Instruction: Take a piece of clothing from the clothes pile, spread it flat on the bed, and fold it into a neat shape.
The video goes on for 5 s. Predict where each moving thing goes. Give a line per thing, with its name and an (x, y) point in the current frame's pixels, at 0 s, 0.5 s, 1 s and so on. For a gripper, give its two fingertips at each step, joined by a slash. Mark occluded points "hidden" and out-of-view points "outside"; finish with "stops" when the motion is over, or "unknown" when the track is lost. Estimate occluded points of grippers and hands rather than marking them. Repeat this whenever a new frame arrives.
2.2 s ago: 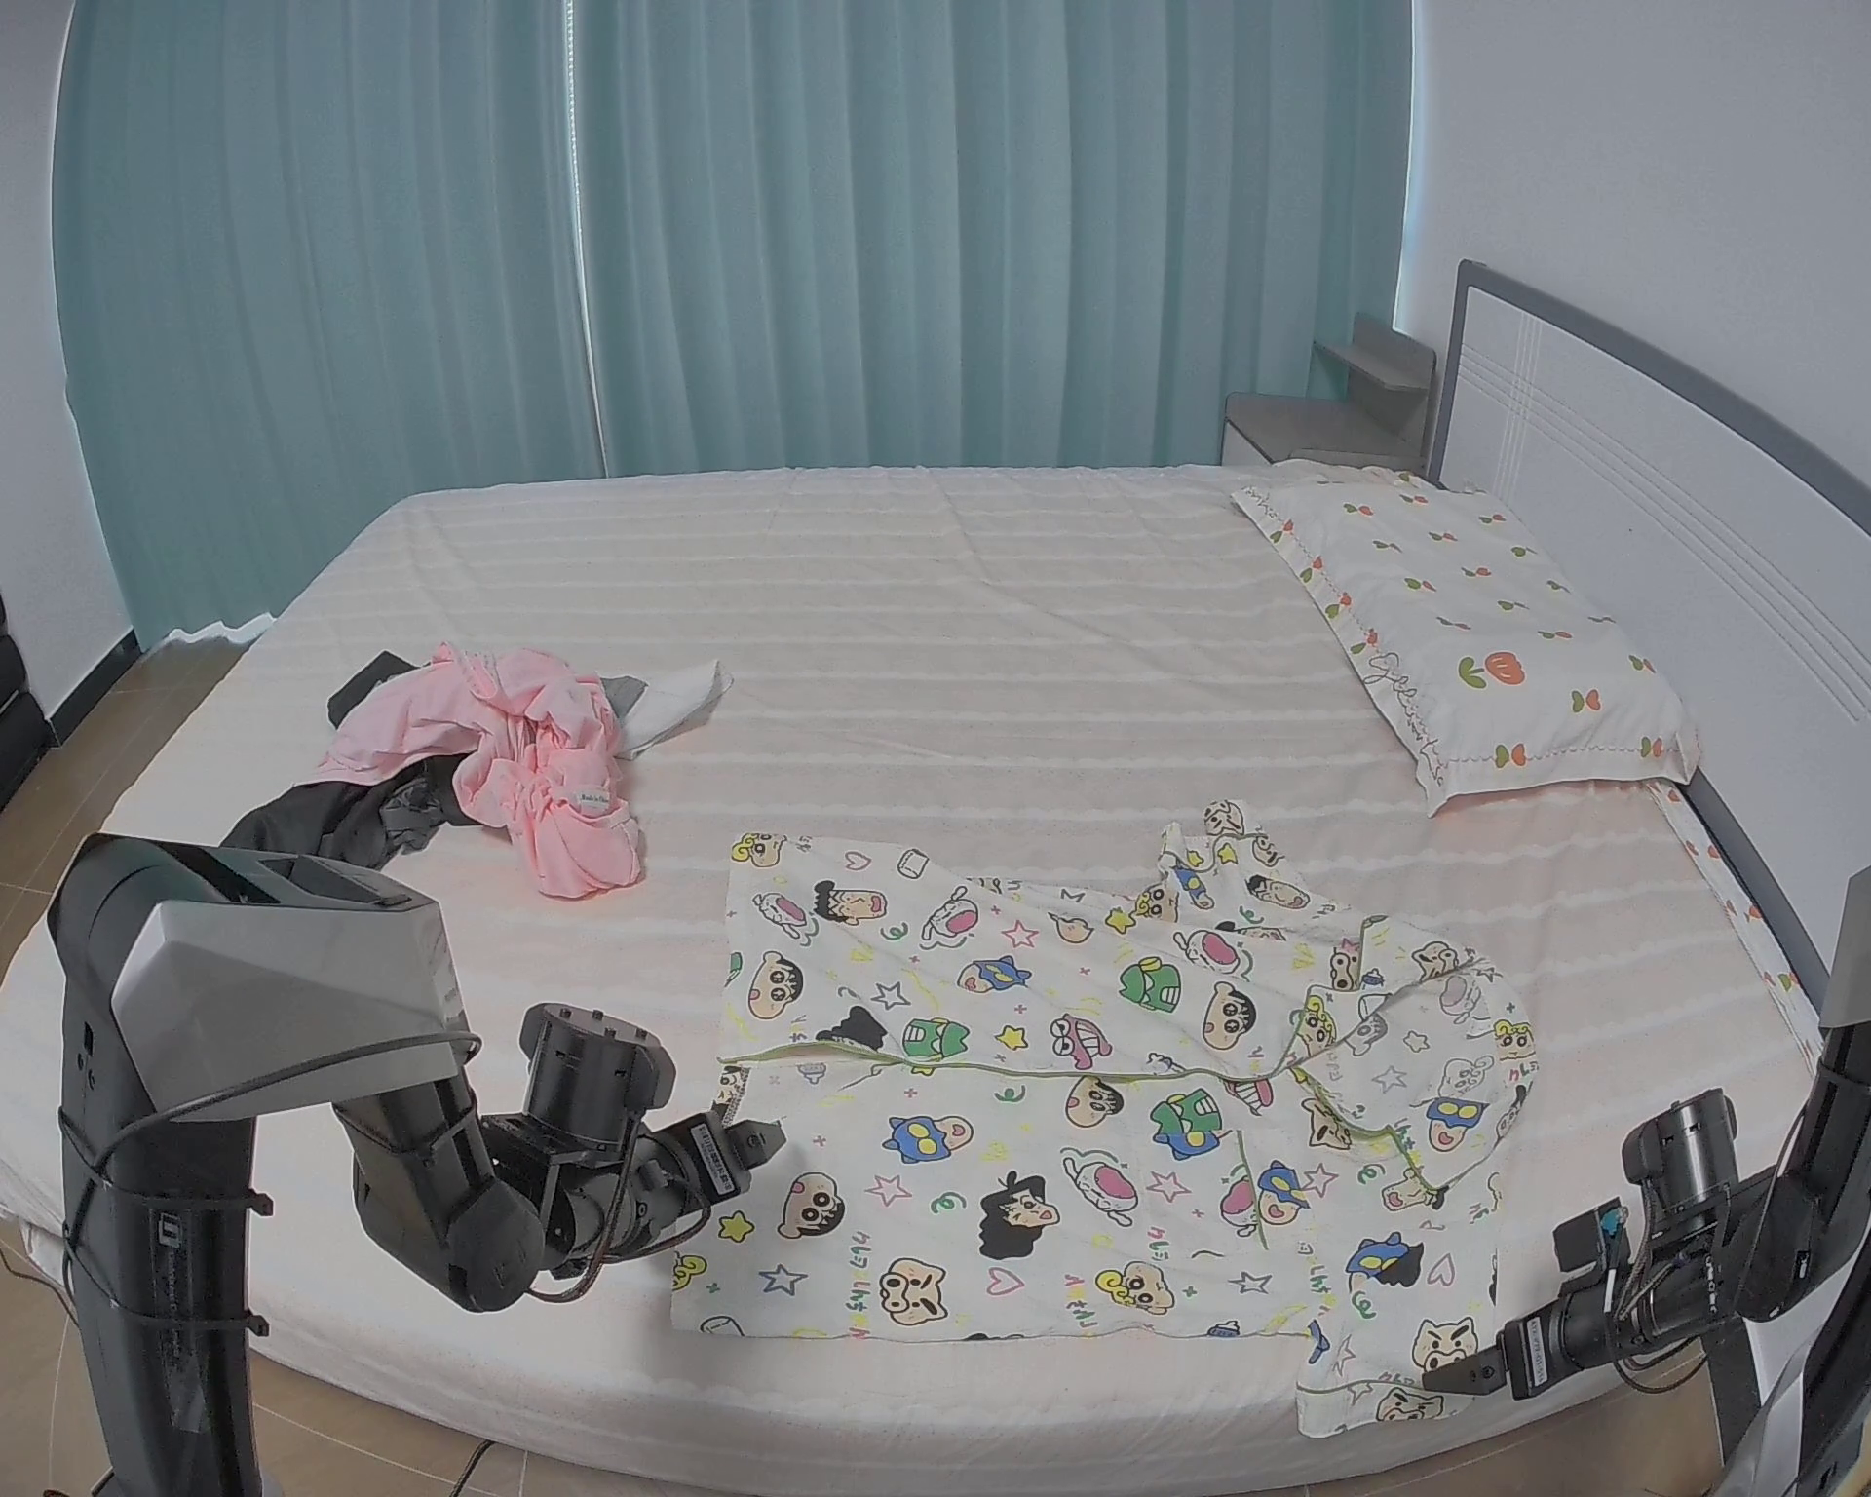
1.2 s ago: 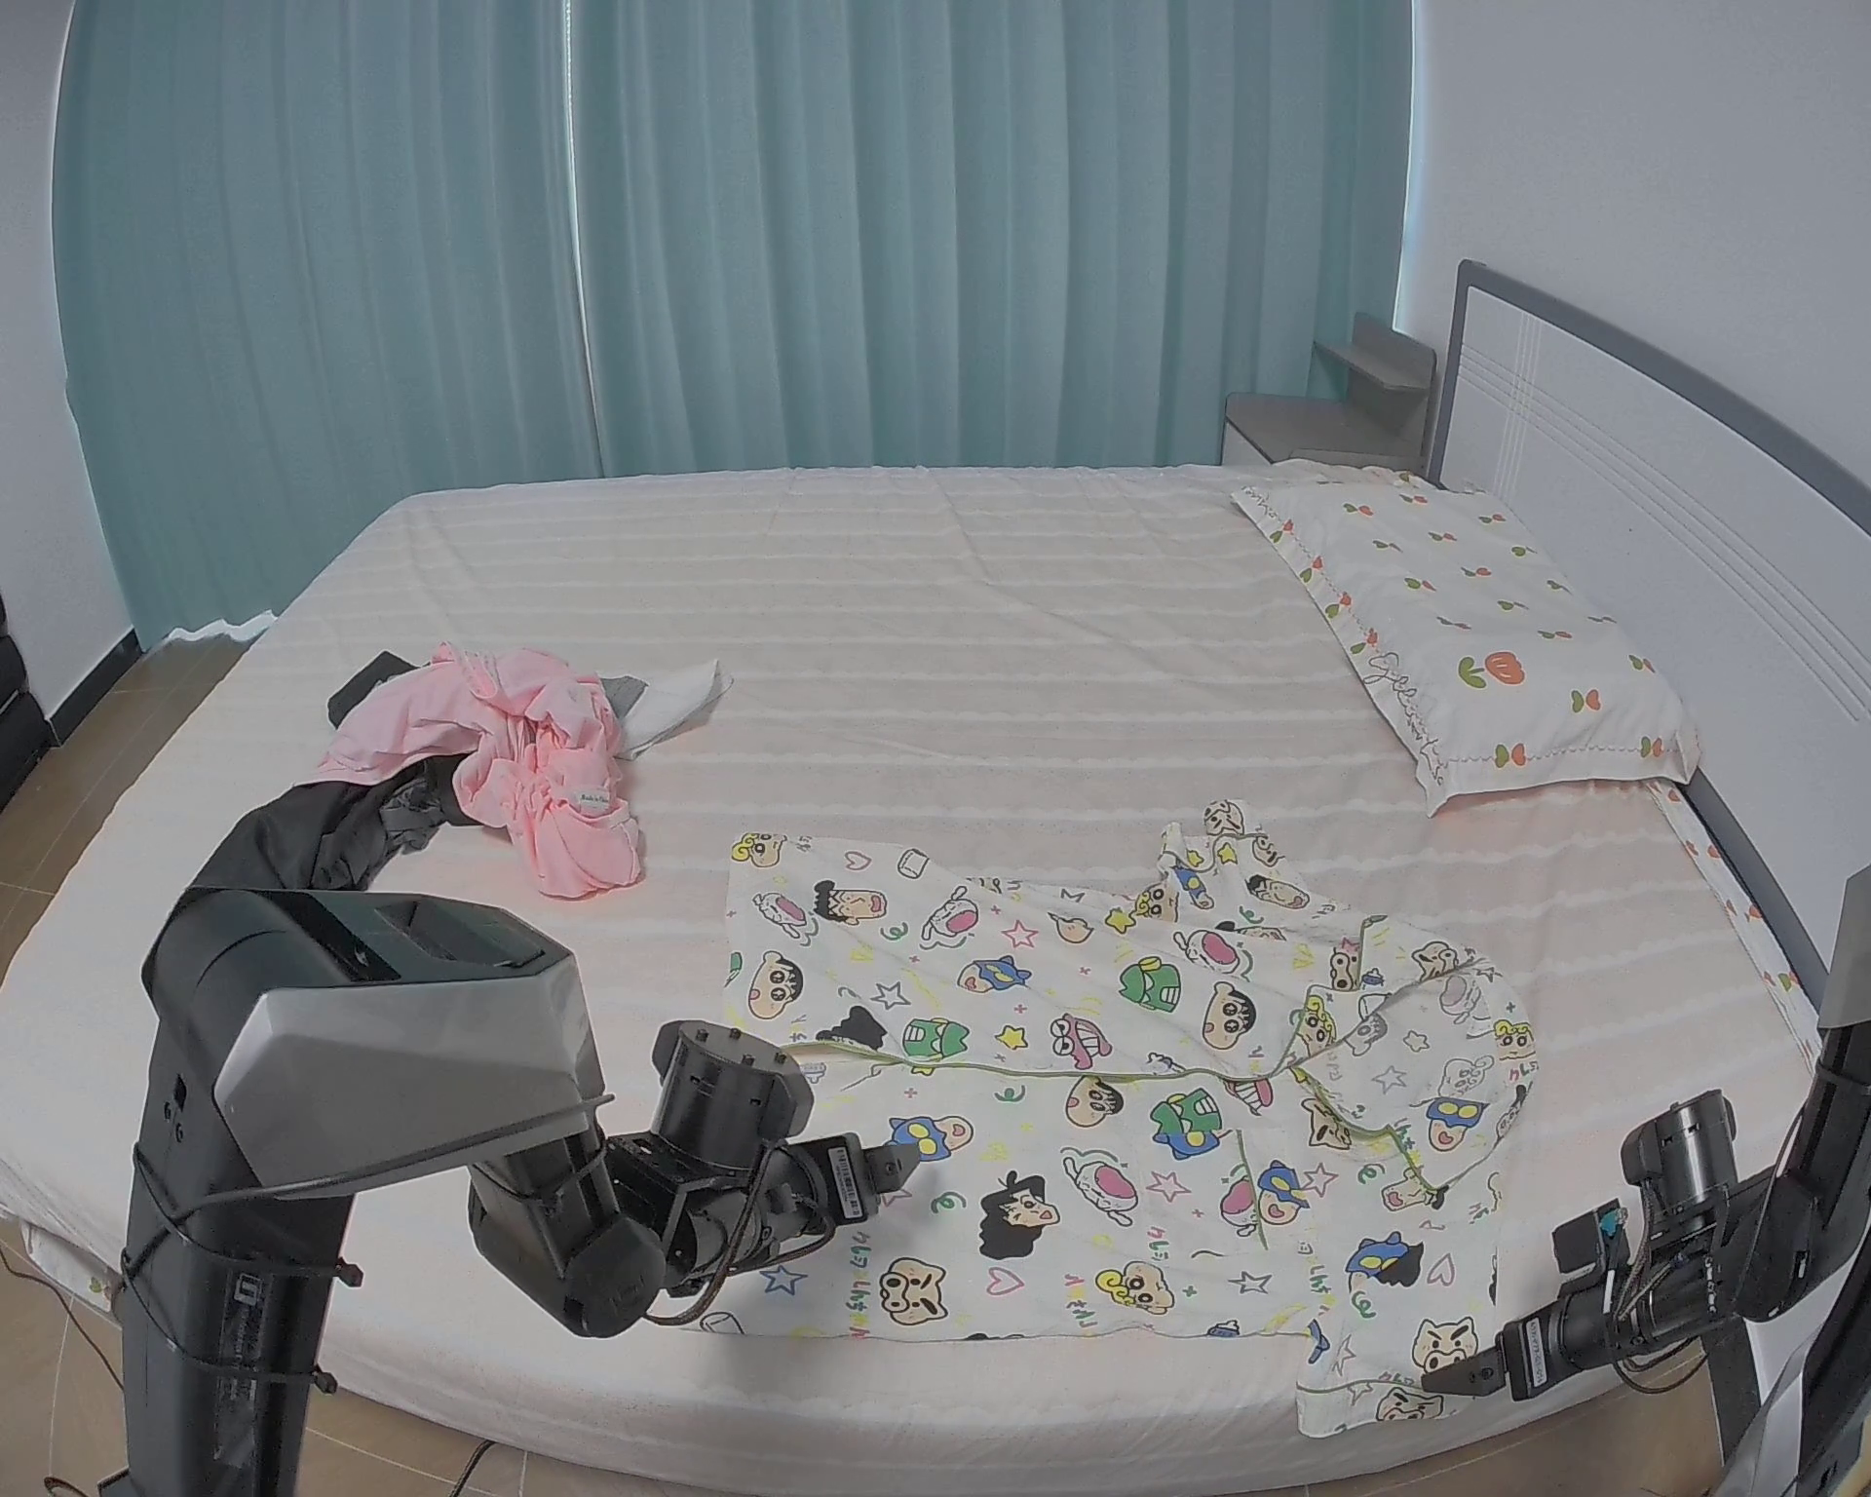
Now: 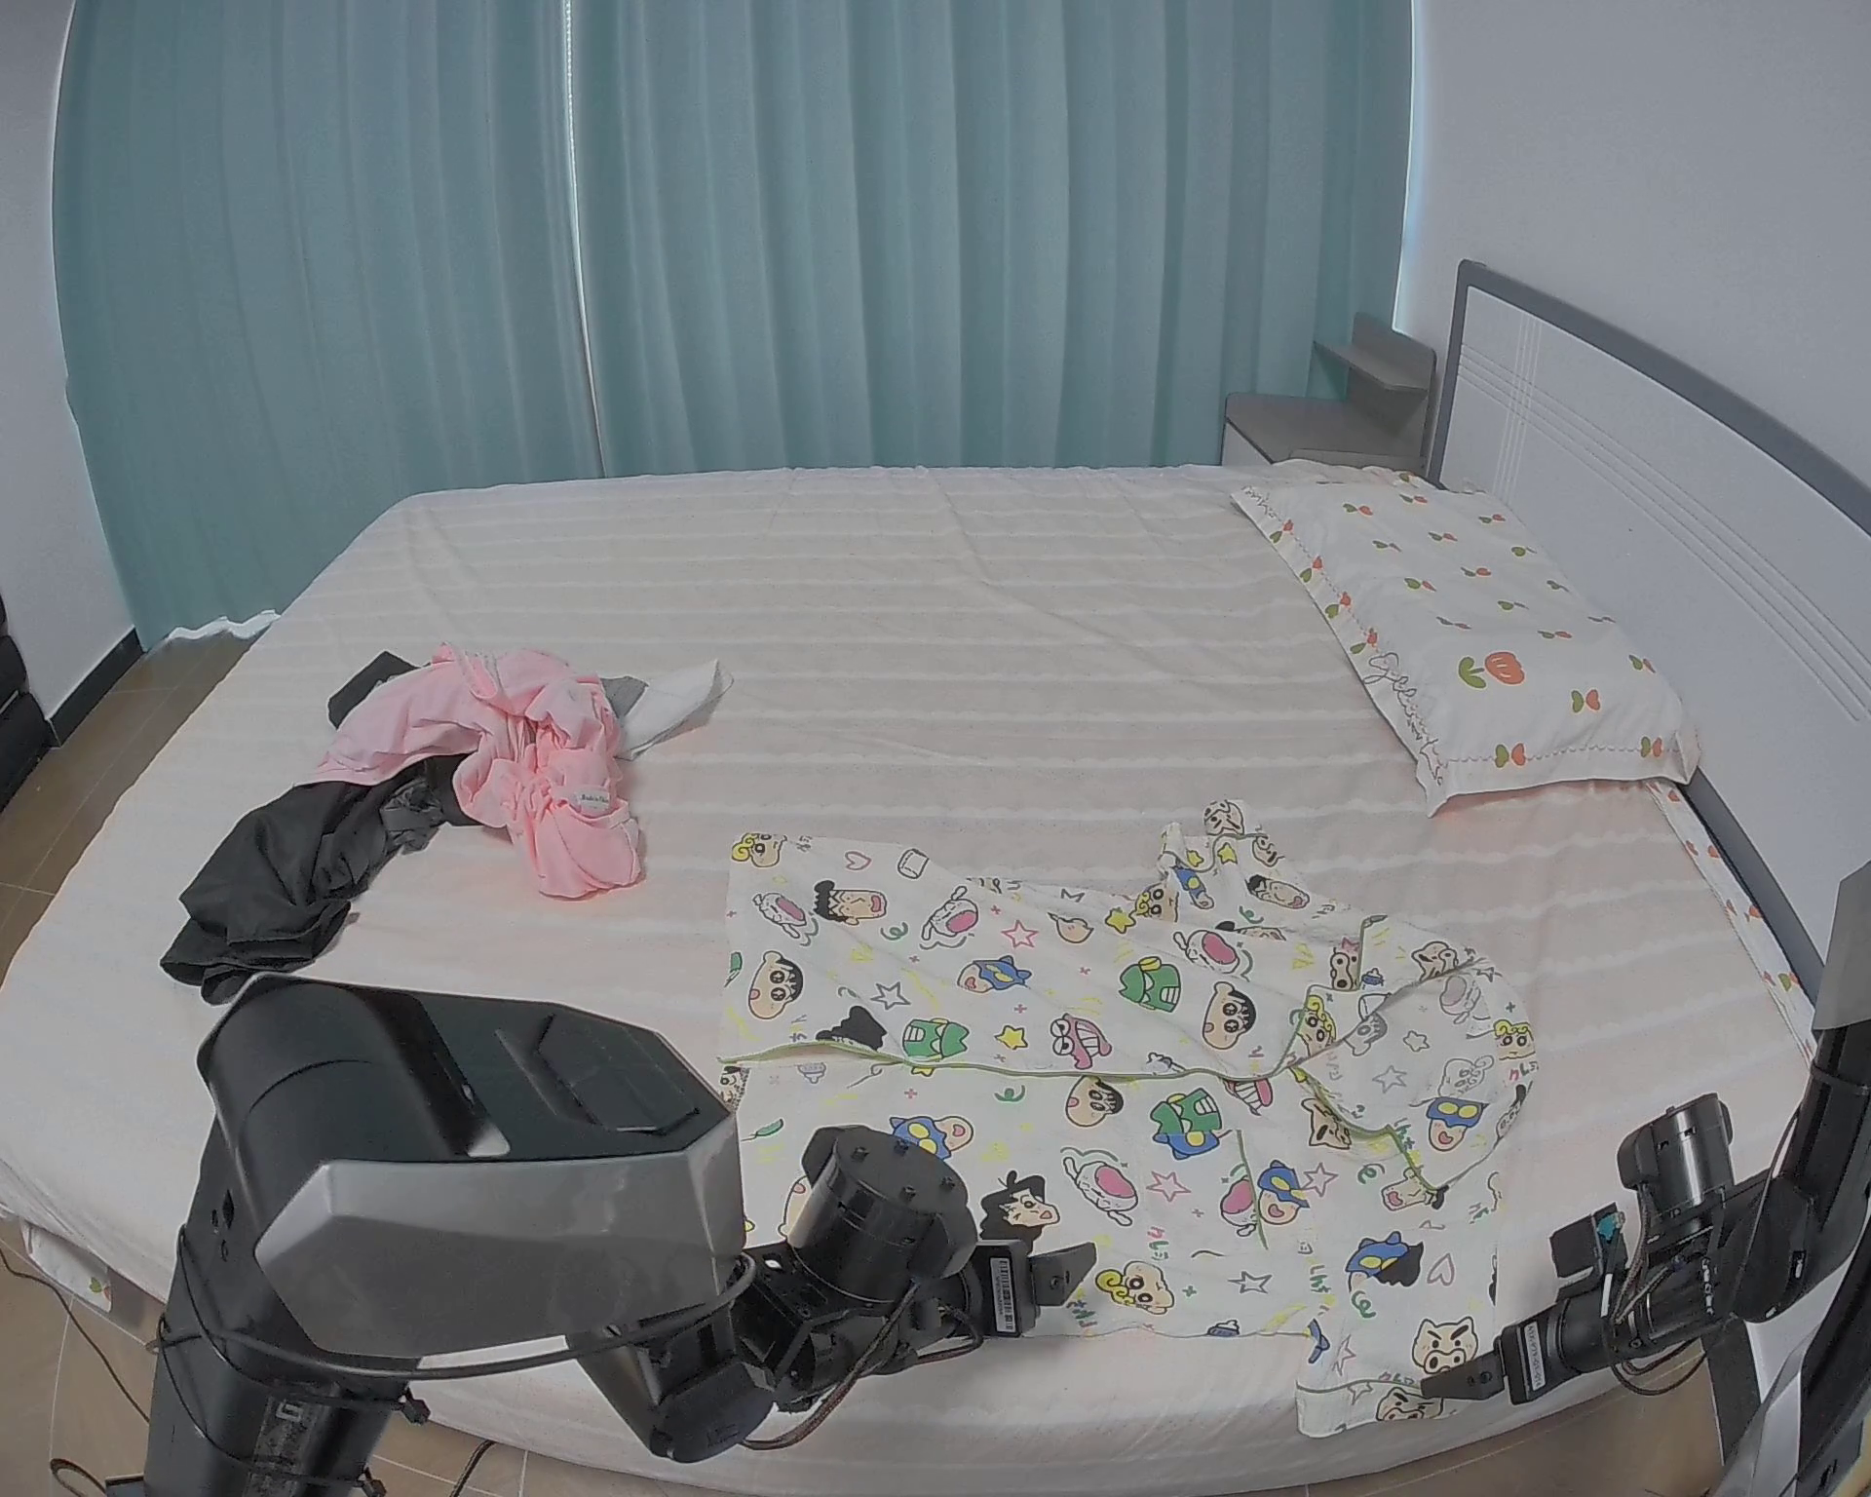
robot's left gripper: (933, 1246)/(1073, 1245) (715, 1181)/(841, 1149) (651, 1206)/(767, 1160) (683, 1172)/(793, 1123) (766, 1170)/(883, 1131) (855, 1180)/(978, 1150) (910, 1225)/(1042, 1214) (915, 1237)/(1048, 1230) (916, 1253)/(1049, 1240) (937, 1247)/(1066, 1217) (931, 1166)/(1058, 1118)

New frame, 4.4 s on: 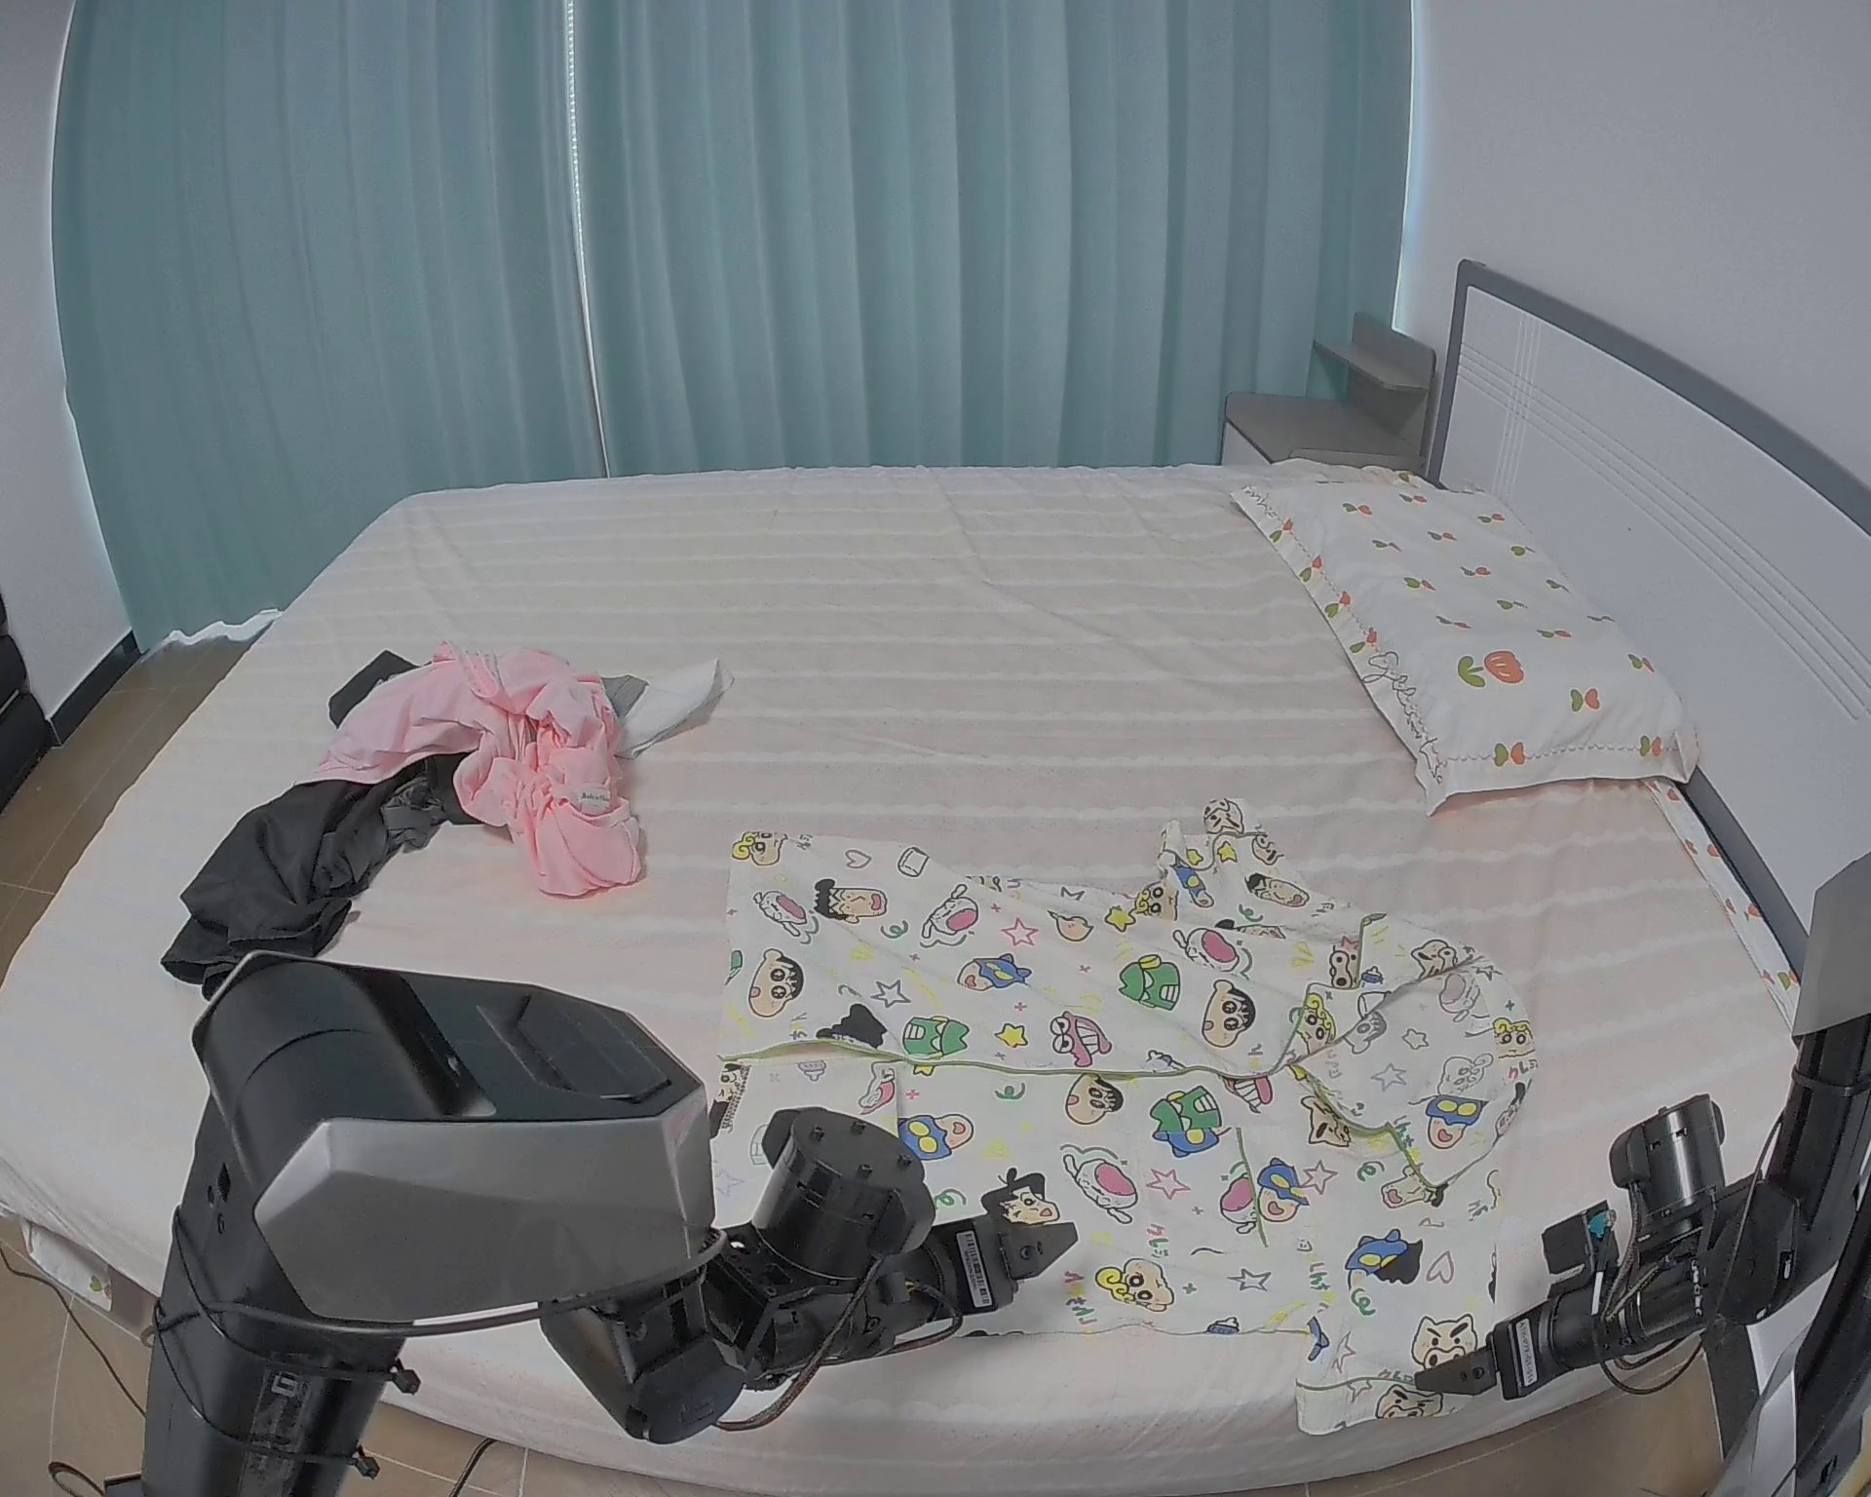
robot's left gripper: (936, 1252)/(1065, 1224) (941, 1192)/(1070, 1149) (834, 1161)/(953, 1099) (820, 1213)/(944, 1156) (818, 1249)/(945, 1199) (809, 1197)/(930, 1139) (807, 1165)/(914, 1090) (769, 1095)/(877, 1026) (702, 1006)/(811, 944) (648, 1002)/(759, 949) (682, 1173)/(791, 1168)

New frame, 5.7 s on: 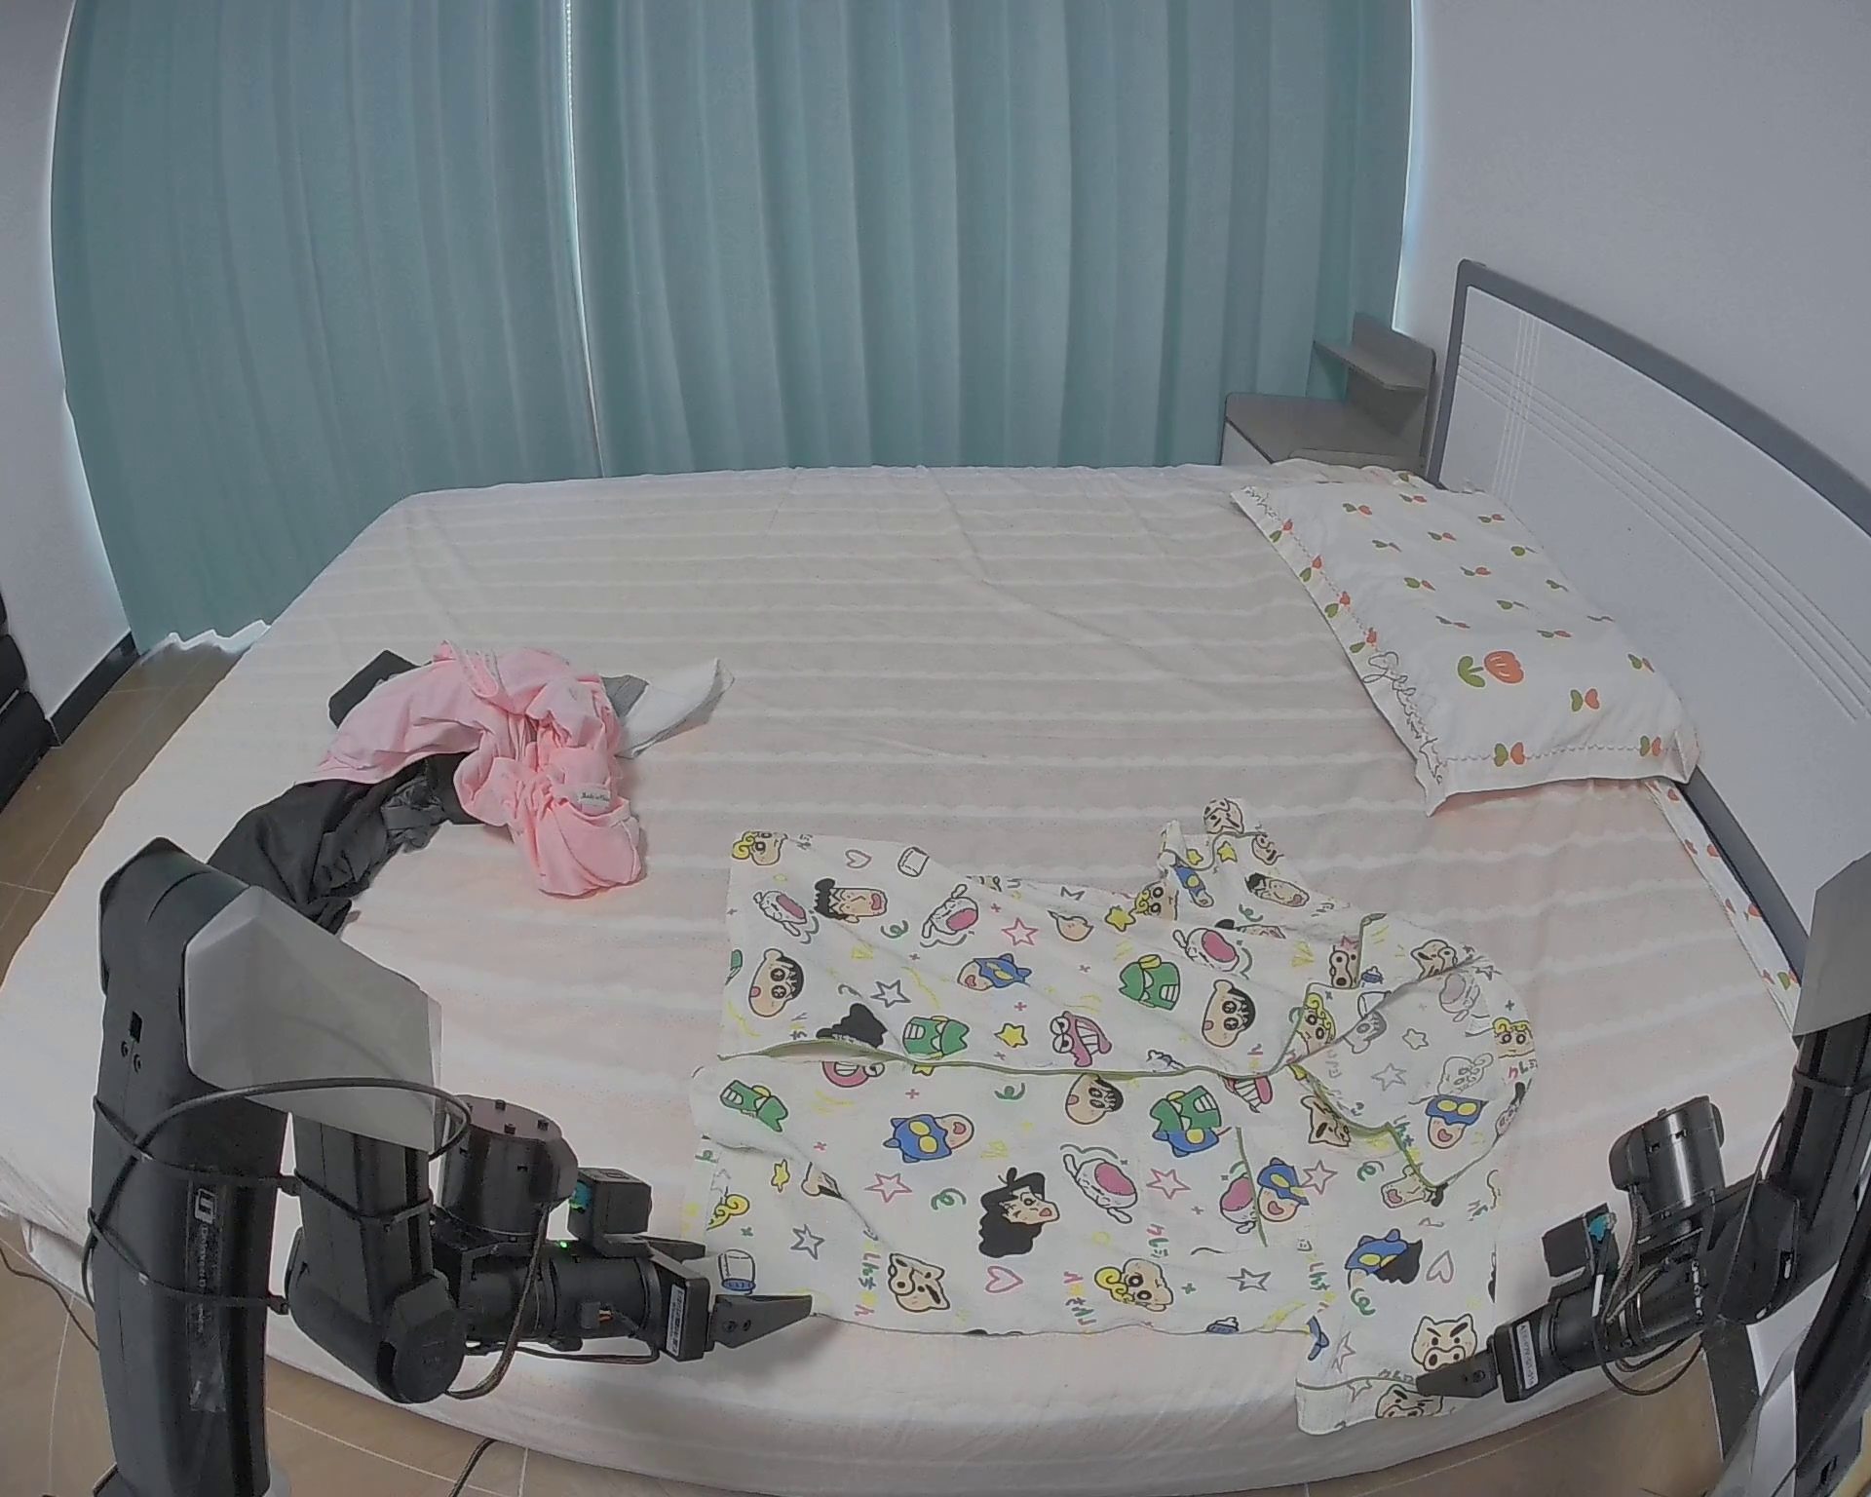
white cartoon-print pajama shirt: (1111, 1108) (1111, 1108) (1111, 1108) (1107, 1112) (1103, 1114) (1102, 1114) (1105, 1139) (1109, 1182) (1081, 1202) (1031, 1208) (1010, 1215)
robot's left gripper: (700, 1251)/(803, 1299) (684, 1254)/(786, 1297) (715, 1251)/(788, 1278) (696, 1302)/(701, 1303) (659, 1345)/(664, 1347) (602, 1327)/(709, 1366) (619, 1239)/(710, 1203) (637, 1222)/(728, 1189) (652, 1233)/(742, 1196) stops
robot's right gripper: (1423, 1383)/(1525, 1332) (1423, 1383)/(1525, 1333) (1423, 1384)/(1524, 1333) (1423, 1384)/(1524, 1333) (1424, 1385)/(1525, 1334) (1431, 1388)/(1533, 1335) (1451, 1346)/(1553, 1286) (1449, 1338)/(1550, 1277) (1449, 1339)/(1549, 1278) (1447, 1296)/(1548, 1244) (1380, 1000)/(1476, 1005)

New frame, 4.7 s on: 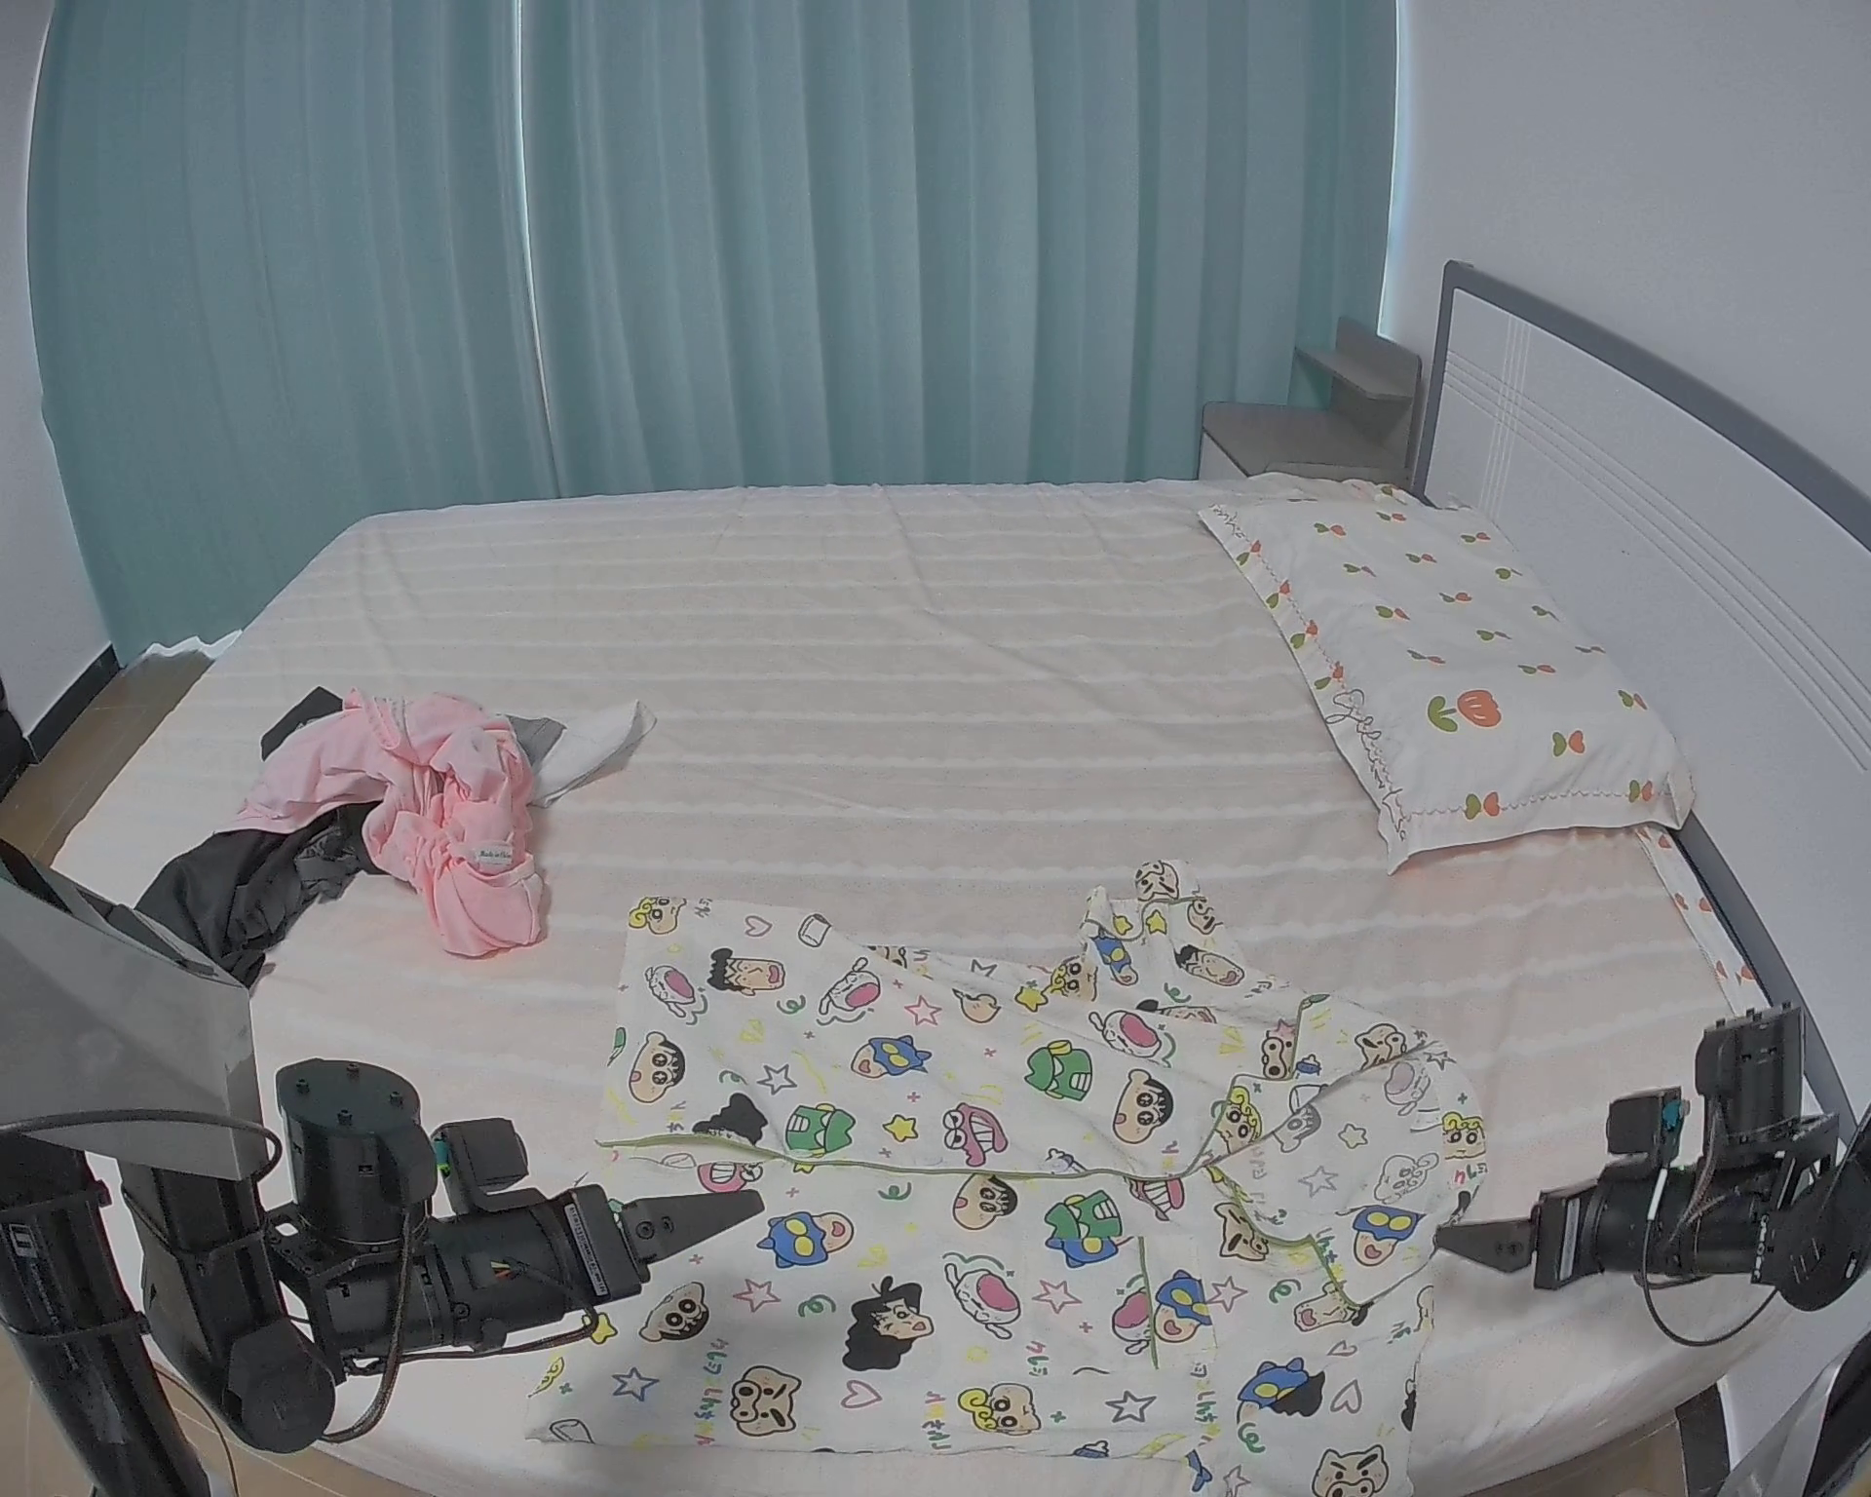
robot's right gripper: (1434, 1203)/(1534, 1179) (1326, 920)/(1423, 934) (1204, 901)/(1299, 922) (1164, 946)/(1257, 963) (1168, 952)/(1260, 968) (1221, 954)/(1226, 955) (1264, 922)/(1268, 923) (1285, 890)/(1289, 892) (1298, 863)/(1302, 865) (1310, 844)/(1314, 846) (1286, 806)/(1373, 864)

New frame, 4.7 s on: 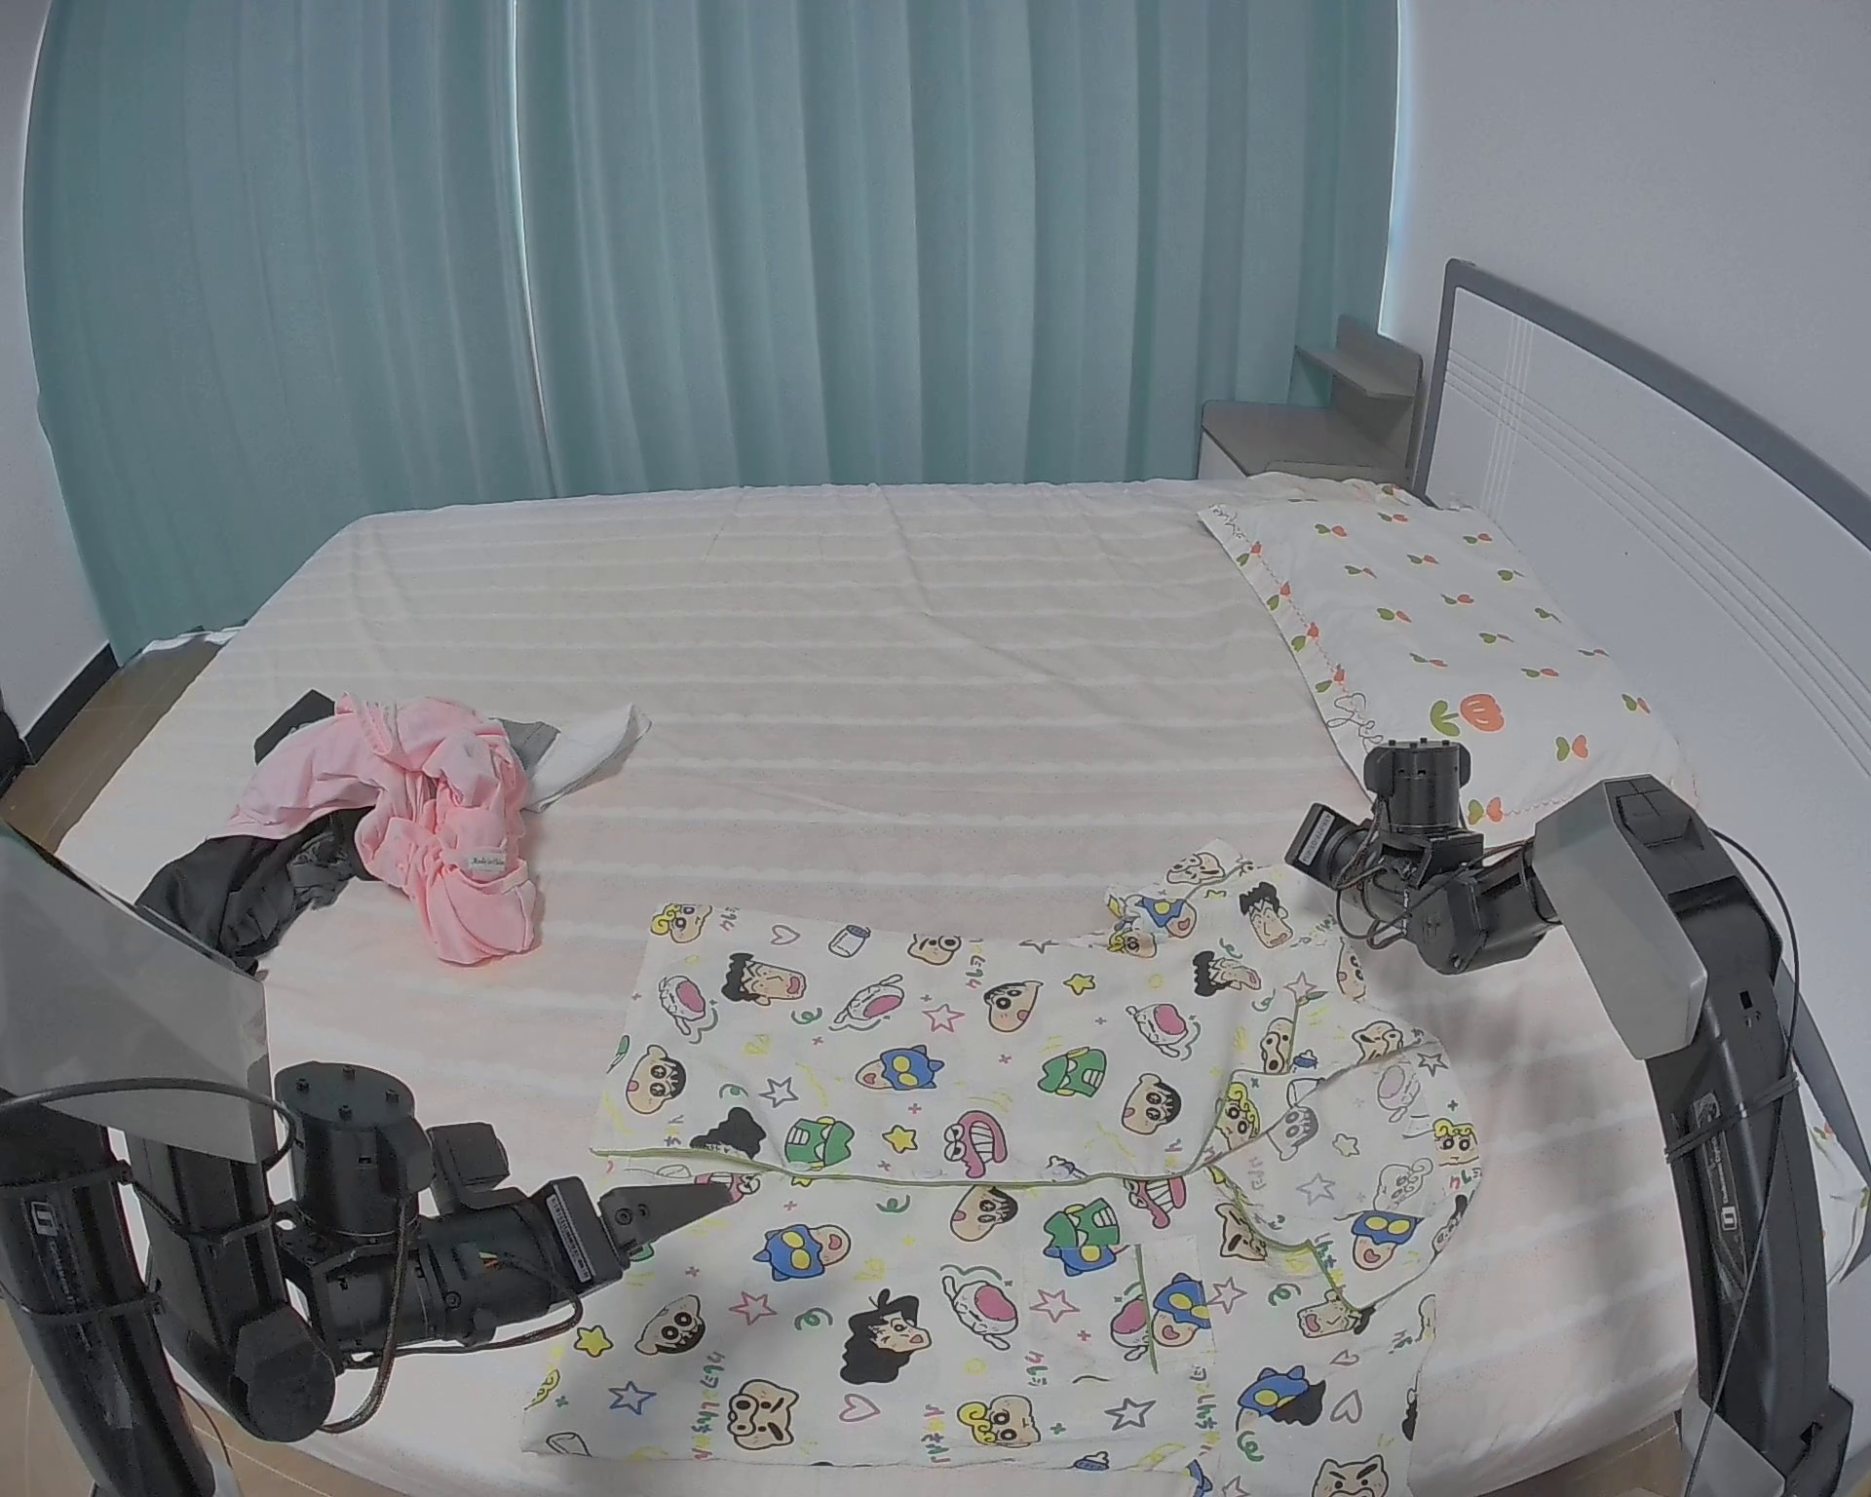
white cartoon-print pajama shirt: (1026, 1202) (1026, 1192) (1024, 1134) (1041, 1115) (1126, 1121) (1139, 1099) (1134, 1076) stops
robot's left gripper: (633, 1241)/(718, 1192) (628, 1239)/(712, 1189) (626, 1230)/(708, 1177) (622, 1212)/(696, 1151) (622, 1210)/(697, 1149) (648, 1256)/(744, 1212) (656, 1321)/(781, 1300) (681, 1282)/(803, 1255) (736, 1258)/(741, 1256) (722, 1248)/(727, 1246) (719, 1240)/(725, 1238)
robot's right gripper: (1302, 841)/(1324, 855) (1314, 844)/(1405, 904) (1388, 989)/(1476, 1054) (1390, 1029)/(1472, 1093) (1385, 1066)/(1472, 1120) (1385, 1084)/(1475, 1129) (1385, 1088)/(1477, 1131) (1385, 1094)/(1478, 1134) (1385, 1128)/(1481, 1157) (1445, 1312)/(1536, 1269) (1448, 1350)/(1531, 1281)

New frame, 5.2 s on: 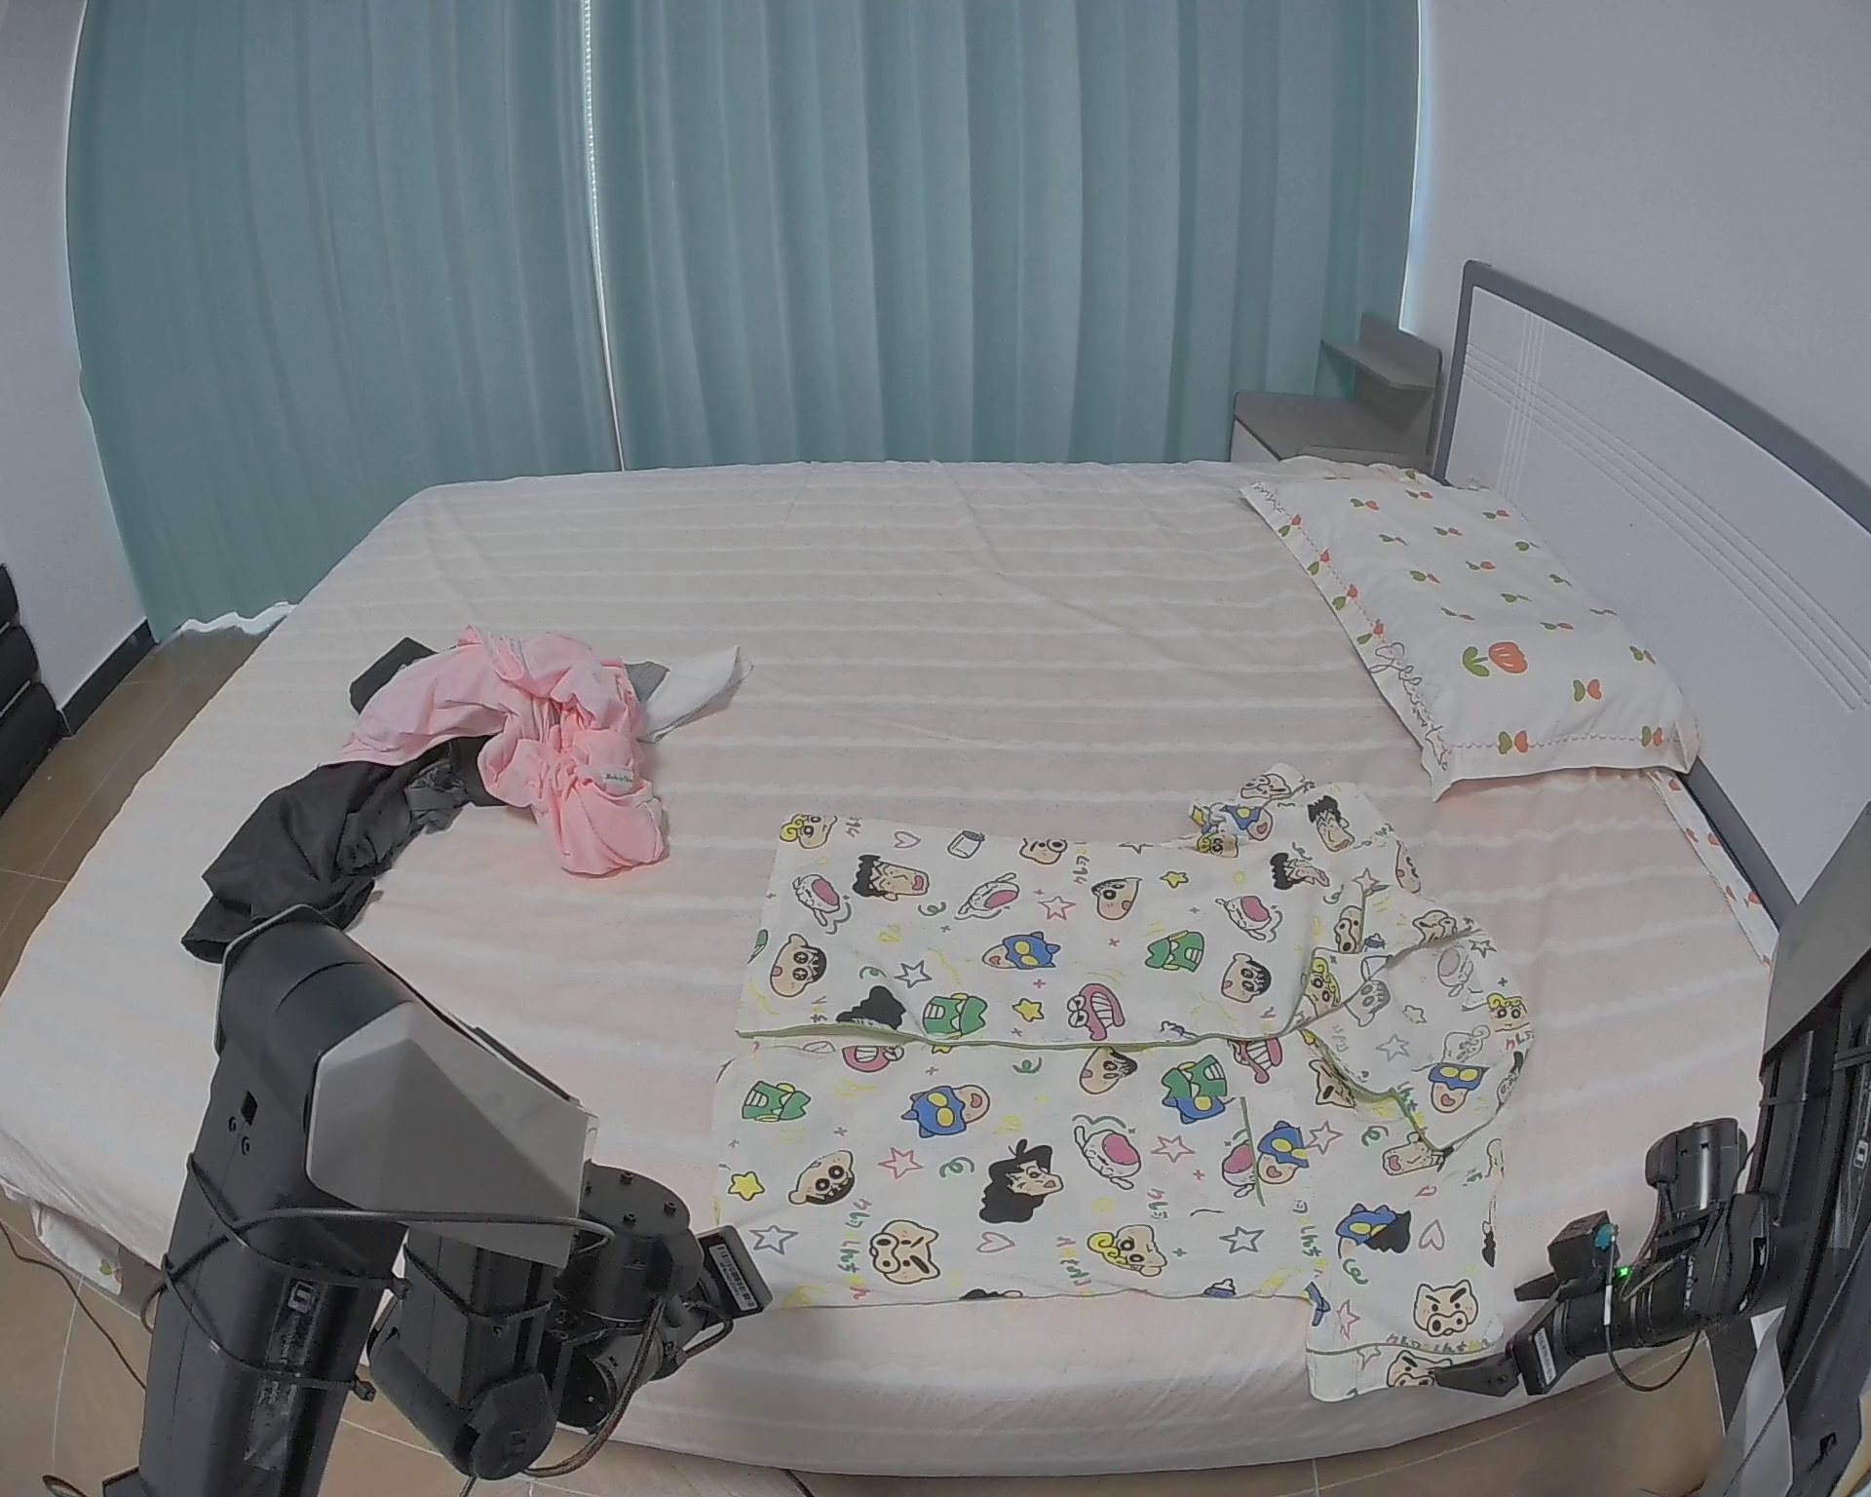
white cartoon-print pajama shirt: (1134, 1076) (1134, 1076) (1135, 1077) (1137, 1082) (1136, 1101) (1135, 1119) (1134, 1134) (1134, 1131) (1131, 1113) (1129, 1094) (1133, 1065)
robot's left gripper: (719, 1239)/(725, 1237) (719, 1236)/(725, 1234) (719, 1236)/(725, 1235) (709, 1263)/(714, 1262) (703, 1295)/(709, 1295) (696, 1321)/(702, 1321) (683, 1352)/(689, 1352) (693, 1298)/(699, 1297) (697, 1247)/(703, 1246) (699, 1248)/(704, 1245) (734, 1124)/(739, 1120)
robot's right gripper: (1434, 1380)/(1514, 1305) (1425, 1388)/(1474, 1337) (1456, 1366)/(1460, 1362) (1471, 1402)/(1474, 1399) (1482, 1428)/(1485, 1423) (1496, 1453)/(1499, 1449) (1502, 1475)/(1504, 1471) (1497, 1421)/(1500, 1417) (1522, 1318)/(1524, 1314) (1532, 1216)/(1535, 1213) (1536, 1131)/(1538, 1129)

